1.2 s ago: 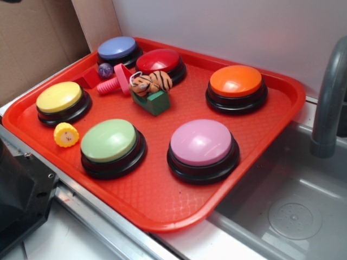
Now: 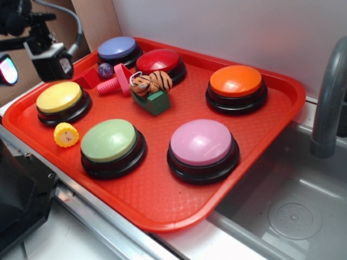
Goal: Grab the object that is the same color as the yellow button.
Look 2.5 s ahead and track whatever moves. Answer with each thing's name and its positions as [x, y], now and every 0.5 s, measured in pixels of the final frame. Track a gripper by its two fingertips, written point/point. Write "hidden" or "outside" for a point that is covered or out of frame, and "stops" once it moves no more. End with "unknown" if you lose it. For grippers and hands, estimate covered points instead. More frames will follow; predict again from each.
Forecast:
yellow toy corn: [66, 135] [69, 135] [71, 135] [74, 135] [75, 134] [74, 108]
robot's right gripper: [15, 82]/[60, 77] [30, 112]/[74, 99] [49, 125]/[90, 111] [64, 142]/[103, 127] [70, 142]/[99, 132] [68, 120]/[96, 114]

